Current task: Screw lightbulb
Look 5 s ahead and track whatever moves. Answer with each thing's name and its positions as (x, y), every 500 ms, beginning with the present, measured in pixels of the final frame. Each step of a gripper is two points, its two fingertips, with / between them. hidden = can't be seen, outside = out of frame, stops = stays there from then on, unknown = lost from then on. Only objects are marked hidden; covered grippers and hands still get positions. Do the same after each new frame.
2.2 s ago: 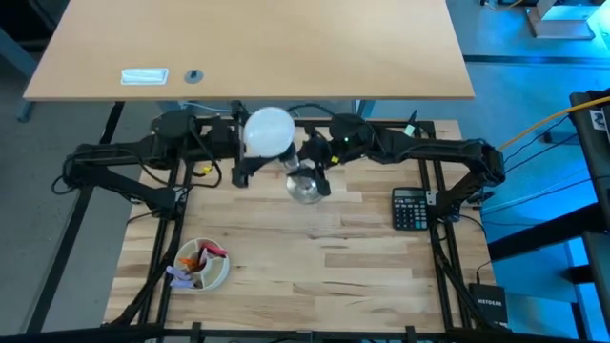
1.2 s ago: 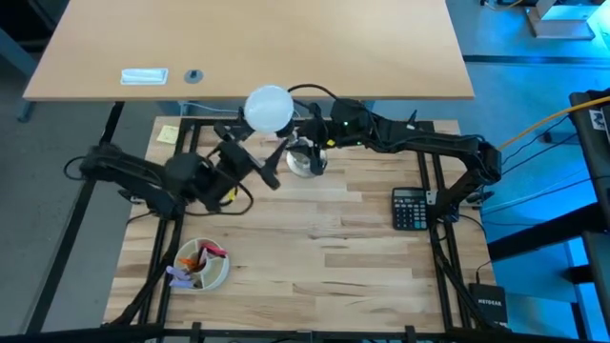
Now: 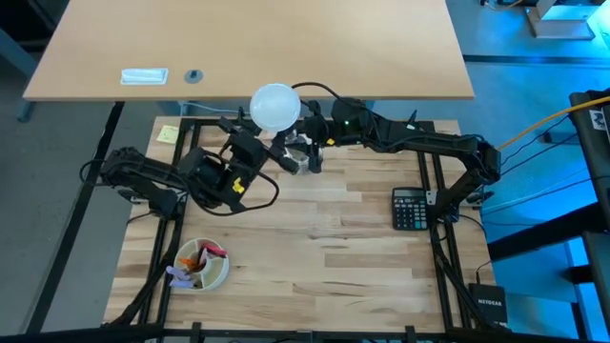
white globe light bulb: (275, 108) (279, 135) (282, 162) (273, 183) (261, 185) (260, 161) (258, 137) (258, 122) (261, 120) (268, 134) (275, 149)
silver lamp base with black socket: (297, 150) (300, 169) (302, 188) (306, 200) (308, 197) (307, 180) (306, 163) (304, 152) (302, 150) (304, 162) (306, 175)
clear lamp cord with pink tag: (276, 140) (277, 143) (278, 146) (282, 151) (285, 154) hidden hidden hidden hidden hidden hidden
robot's left gripper: (276, 106)/(288, 113) (284, 119)/(295, 128) (295, 150)/(300, 163) (298, 185)/(292, 198) (293, 187)/(285, 199) (293, 154)/(285, 184) (270, 134)/(272, 163) (265, 117)/(285, 140) (267, 107)/(289, 128) (272, 111)/(283, 122) (281, 121)/(290, 132)
robot's right gripper: (283, 143)/(283, 134) (286, 163)/(283, 154) (293, 197)/(287, 188) (297, 214)/(291, 206) (296, 212)/(289, 204) (291, 195)/(287, 185) (296, 170)/(293, 160) (286, 150)/(286, 140) (286, 149)/(286, 139) (286, 148)/(286, 139) (287, 163)/(285, 153)

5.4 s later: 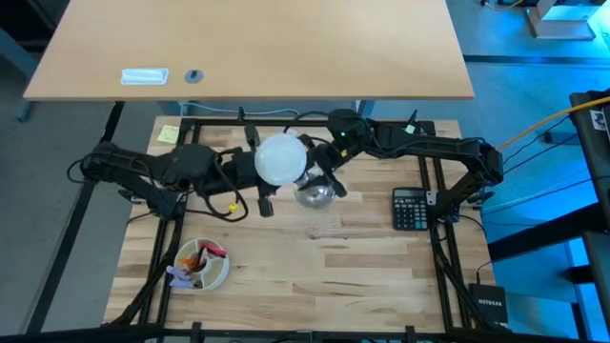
white globe light bulb: (281, 160) (283, 167) (286, 158) (289, 150) (297, 153) (290, 174) (302, 165) (305, 163) (305, 163) (305, 163) (303, 157)
silver lamp base with black socket: (307, 185) (308, 188) (316, 183) (326, 181) (310, 197) (301, 207) (304, 205) stops
robot's left gripper: (302, 152)/(305, 165) (309, 166)/(309, 179) (291, 141)/(296, 171) (269, 155)/(276, 181) (279, 175)/(285, 199) (279, 176)/(285, 200) (278, 179)/(285, 203) (280, 191)/(287, 213) (297, 191)/(305, 211) (307, 188)/(313, 204) (309, 192)/(312, 201)
robot's right gripper: (298, 193)/(292, 185) (300, 197)/(294, 188) (299, 177)/(296, 168) (314, 187)/(311, 178) (298, 196)/(296, 188) (289, 208)/(287, 198) (296, 208)/(293, 185) (334, 196)/(332, 172) (341, 195)/(337, 172) (335, 189)/(334, 166) (316, 189)/(316, 164)

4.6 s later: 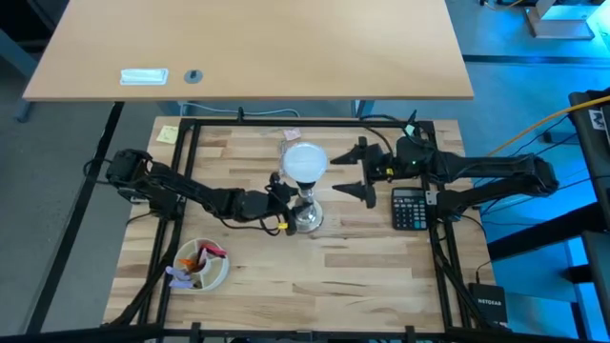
white globe light bulb: (305, 163) (302, 156) (301, 153) (302, 155) (303, 159) (311, 179) (327, 207) (314, 196) (300, 167) (291, 146) (291, 143)
silver lamp base with black socket: (306, 203) (306, 201) (306, 200) (307, 201) (307, 201) (301, 216) (291, 243) (294, 235) (293, 209) (285, 192) (284, 191)
clear lamp cord with pink tag: (285, 145) (285, 145) (285, 145) (285, 145) (285, 145) (283, 155) (280, 174) (278, 172) (272, 164) (262, 162) (261, 161)
robot's left gripper: (309, 192)/(313, 203) (308, 190)/(312, 199) (307, 186)/(312, 195) (308, 189)/(312, 198) (309, 189)/(312, 198) (310, 202)/(311, 212) (303, 237)/(299, 246) (305, 231)/(301, 240) (300, 195)/(302, 204) (285, 177)/(291, 185) (285, 177)/(291, 185)
robot's right gripper: (332, 186)/(330, 163) (313, 186)/(315, 160) (288, 169)/(300, 145) (293, 170)/(299, 151) (293, 172)/(296, 159) (295, 189)/(295, 175) (321, 231)/(311, 219) (309, 215)/(298, 187) (314, 188)/(314, 162) (290, 173)/(297, 148) (281, 163)/(289, 139)

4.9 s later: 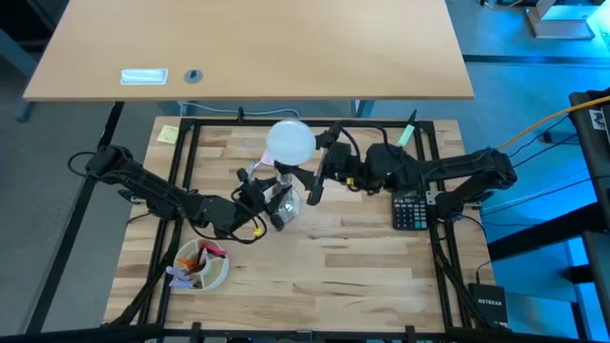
white globe light bulb: (291, 143) (291, 145) (301, 165) (311, 186) (319, 201) (318, 201) (312, 181) (310, 170) (307, 161) (299, 150) (297, 149)
silver lamp base with black socket: (284, 191) (284, 191) (286, 206) (288, 221) (289, 233) (289, 235) (287, 216) (287, 207) (285, 199) (278, 189) (275, 186)
robot's left gripper: (285, 177)/(291, 185) (286, 177)/(291, 185) (286, 178)/(291, 185) (292, 189)/(296, 198) (298, 235)/(294, 244) (299, 227)/(297, 237) (294, 202)/(296, 212) (295, 195)/(297, 205) (288, 179)/(292, 187) (279, 172)/(285, 178) (279, 172)/(285, 179)
robot's right gripper: (281, 163)/(289, 140) (281, 162)/(288, 138) (278, 163)/(284, 140) (282, 174)/(283, 160) (317, 235)/(306, 223) (304, 222)/(295, 205) (324, 191)/(320, 163) (326, 190)/(322, 165) (320, 187)/(320, 163) (292, 170)/(299, 147) (278, 165)/(285, 145)

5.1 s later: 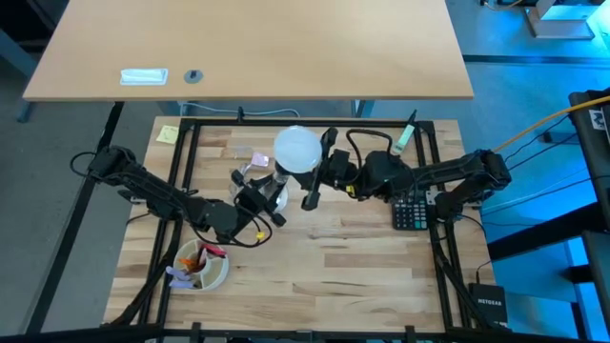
white globe light bulb: (297, 150) (314, 205) (318, 215) (319, 213) (319, 212) (318, 192) (311, 166) (298, 130) (298, 130) (298, 139) (312, 170)
silver lamp base with black socket: (275, 187) (287, 223) (290, 232) (292, 234) (294, 236) (292, 222) (287, 203) (275, 175) (273, 175) (274, 181) (281, 206)
clear lamp cord with pink tag: (250, 161) (255, 167) (257, 170) (259, 173) (260, 176) (260, 174) (256, 170) (247, 161) (246, 161) (246, 161) (251, 170)
robot's left gripper: (279, 173)/(285, 180) (294, 206)/(297, 216) (302, 237)/(300, 247) (302, 235)/(301, 244) (303, 229)/(302, 239) (303, 223)/(302, 233) (292, 187)/(296, 195) (278, 165)/(284, 172) (274, 163)/(281, 169) (276, 165)/(283, 171) (289, 192)/(293, 201)
robot's right gripper: (279, 162)/(284, 149) (290, 202)/(287, 187) (314, 242)/(304, 229) (309, 236)/(299, 223) (305, 228)/(290, 192) (324, 212)/(314, 180) (324, 187)/(325, 157) (293, 165)/(304, 136) (279, 146)/(294, 121) (280, 142)/(286, 130) (286, 181)/(285, 167)

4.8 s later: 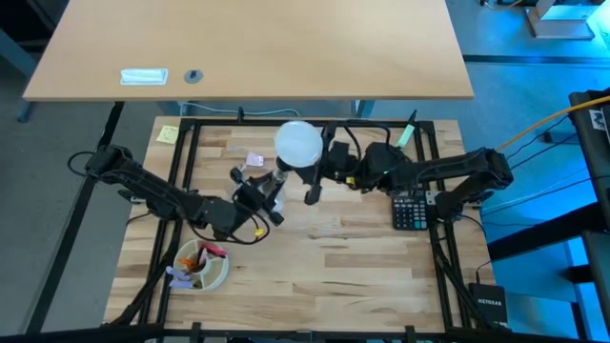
white globe light bulb: (298, 145) (333, 208) (322, 208) (314, 177) (298, 126) (295, 115) (295, 114) (292, 135) (295, 171) (303, 214) (299, 188)
silver lamp base with black socket: (274, 185) (290, 237) (291, 235) (285, 214) (270, 176) (267, 169) (267, 169) (271, 181) (277, 205) (283, 235) (284, 218)
clear lamp cord with pink tag: (246, 161) (259, 183) (258, 184) (254, 178) (242, 167) (240, 165) (240, 165) (238, 167) (240, 172) (244, 179) (244, 178)
robot's left gripper: (278, 172)/(284, 179) (298, 234)/(296, 244) (299, 230)/(297, 240) (294, 211)/(296, 221) (267, 161)/(274, 167) (266, 158)/(273, 164) (266, 158)/(273, 164) (267, 161)/(274, 167) (291, 224)/(290, 234) (292, 226)/(290, 235) (290, 208)/(290, 218)
robot's right gripper: (280, 153)/(284, 140) (319, 232)/(308, 219) (308, 225)/(297, 208) (314, 203)/(306, 168) (301, 166)/(309, 135) (279, 142)/(292, 114) (277, 132)/(289, 111) (278, 133)/(283, 122) (302, 213)/(293, 202) (296, 206)/(294, 204) (326, 200)/(318, 180)

